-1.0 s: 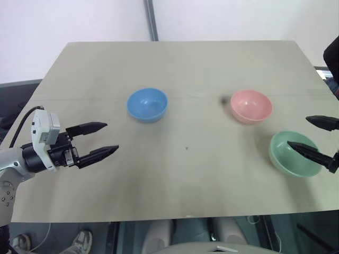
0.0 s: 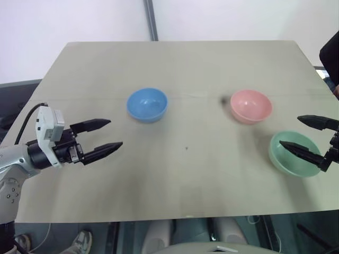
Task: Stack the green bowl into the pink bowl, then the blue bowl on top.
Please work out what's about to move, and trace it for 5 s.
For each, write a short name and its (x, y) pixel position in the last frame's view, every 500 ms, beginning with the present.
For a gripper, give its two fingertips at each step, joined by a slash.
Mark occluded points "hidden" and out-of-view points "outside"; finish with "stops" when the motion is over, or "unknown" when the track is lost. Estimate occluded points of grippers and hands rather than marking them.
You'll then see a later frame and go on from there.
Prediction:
pink bowl: (251, 106) (251, 106) (251, 106) (232, 106) (207, 121) (189, 136) (181, 142) stops
green bowl: (295, 154) (295, 154) (295, 154) (295, 154) (295, 154) (295, 154) (295, 154) (295, 154) (294, 152) (267, 141) (208, 129)
left gripper: (111, 121)/(123, 143) (147, 121)/(157, 147) (158, 121)/(167, 149) (150, 123)/(160, 150) (136, 132)/(145, 157) (124, 139)/(133, 165) (128, 139)/(135, 165) (161, 130)/(160, 161) (172, 126)/(168, 157) (164, 130)/(163, 159) (147, 137)/(151, 163)
right gripper: (297, 117)/(279, 141) (264, 105)/(246, 123) (250, 111)/(237, 123) (232, 117)/(221, 124) (208, 133)/(203, 145) (190, 145)/(192, 163) (190, 137)/(192, 162) (261, 129)/(247, 146) (281, 149)/(265, 157) (255, 151)/(247, 155) (204, 148)/(201, 156)

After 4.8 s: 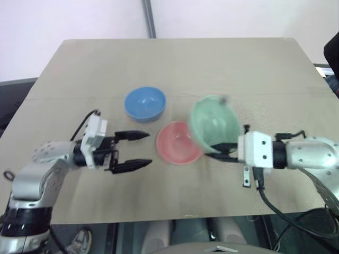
green bowl: (214, 125) (195, 135) (186, 137) (182, 138) (182, 138) (182, 138) (182, 138) (182, 138) (182, 138) (185, 135) (184, 134)
blue bowl: (147, 104) (147, 104) (147, 104) (147, 104) (145, 104) (148, 91) (172, 104) (183, 118) (183, 130) stops
left gripper: (150, 134)/(153, 161) (141, 141)/(148, 166) (131, 111)/(144, 134) (133, 99)/(141, 124) (134, 105)/(137, 120) (140, 108)/(142, 113) (158, 125)/(158, 128) (166, 134)/(164, 137) (169, 136)/(161, 143) (172, 105)/(165, 125) (165, 87)/(168, 113)
right gripper: (210, 146)/(204, 154) (192, 151)/(193, 159) (203, 120)/(197, 145) (221, 109)/(209, 138) (229, 108)/(215, 137) (230, 105)/(216, 134) (239, 106)/(224, 132) (247, 120)/(232, 147) (255, 129)/(240, 158) (255, 128)/(240, 158) (250, 126)/(235, 155)

